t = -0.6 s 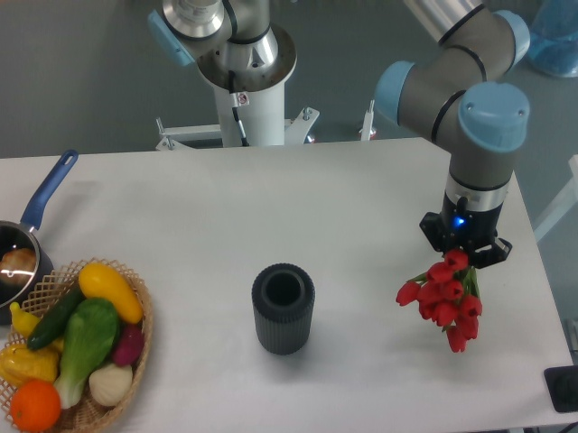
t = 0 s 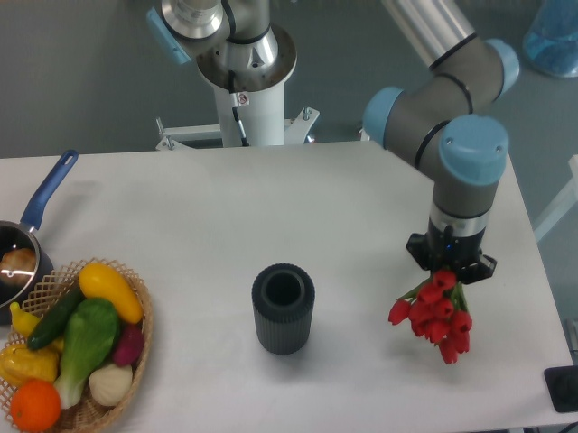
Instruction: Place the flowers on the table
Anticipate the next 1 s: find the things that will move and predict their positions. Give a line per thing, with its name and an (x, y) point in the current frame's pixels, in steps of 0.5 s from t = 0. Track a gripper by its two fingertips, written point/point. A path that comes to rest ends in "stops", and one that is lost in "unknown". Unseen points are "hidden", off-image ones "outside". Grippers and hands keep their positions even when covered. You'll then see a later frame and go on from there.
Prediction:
red tulip bouquet: (437, 311) (404, 324) (389, 324)
black robot gripper: (443, 281)/(455, 284) (411, 289)/(433, 296) (400, 284)/(458, 301)

